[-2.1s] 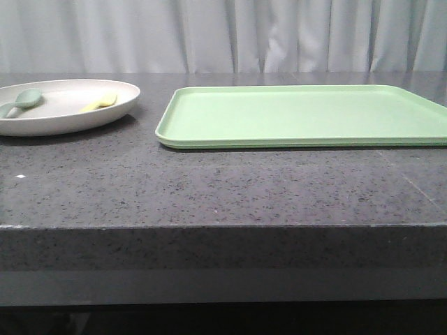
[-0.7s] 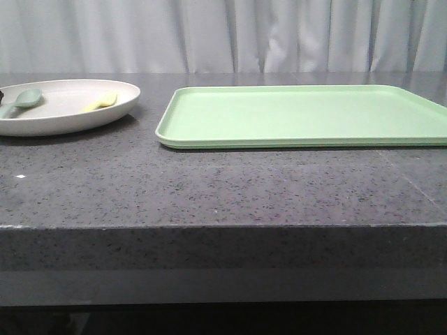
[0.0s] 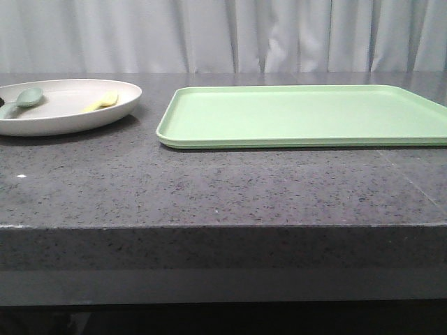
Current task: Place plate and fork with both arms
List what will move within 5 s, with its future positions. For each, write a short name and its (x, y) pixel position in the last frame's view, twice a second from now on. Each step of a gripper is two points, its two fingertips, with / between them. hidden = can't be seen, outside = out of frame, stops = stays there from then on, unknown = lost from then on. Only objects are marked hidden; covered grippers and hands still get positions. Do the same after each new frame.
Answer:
white plate: (57, 107) (62, 105) (74, 87) (137, 64) (245, 63) (310, 96) (308, 103) stops
yellow fork: (101, 104) (103, 104) (120, 84) (183, 60) (281, 61) (339, 95) (337, 103) stops
pale green spoon: (22, 103) (26, 99) (41, 84) (104, 60) (203, 57) (260, 89) (259, 96) stops
robot's left gripper: outside outside (8, 91)/(10, 90) (61, 61)/(63, 60) (185, 61)/(187, 60) (232, 94)/(233, 93) (225, 96)/(234, 91) (213, 44)/(239, 32) outside outside outside

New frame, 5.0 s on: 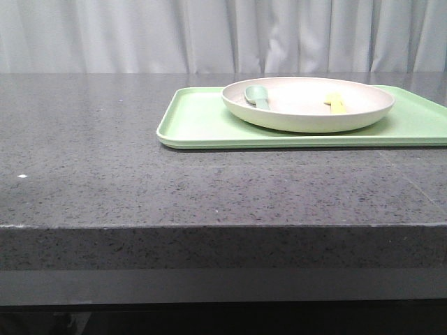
yellow fork: (337, 105) (337, 105) (337, 105) (337, 105) (337, 105) (337, 105) (336, 105) (336, 105) (336, 104) (339, 86) (354, 63)
robot's right gripper: outside outside (348, 27)/(383, 33) (326, 76)/(358, 80) (335, 83)/(366, 87) (330, 92)/(361, 96) (328, 99)/(356, 103) (335, 100)/(347, 102) (335, 100)/(347, 102) (332, 77)/(344, 79) (348, 52)/(360, 53)

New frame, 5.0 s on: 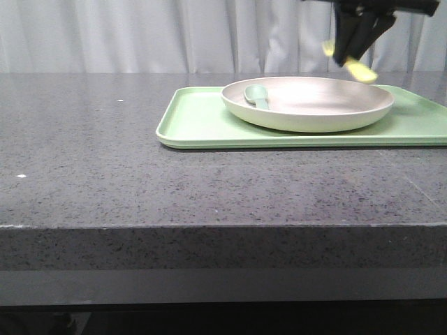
yellow fork: (351, 63) (410, 61) (427, 90) (424, 114) stops
robot's right gripper: (344, 55)/(356, 56) (408, 45)/(420, 46) (424, 88)/(437, 89) (418, 108)/(433, 109) (415, 94)/(440, 96) (397, 8)/(424, 10) outside outside outside outside outside

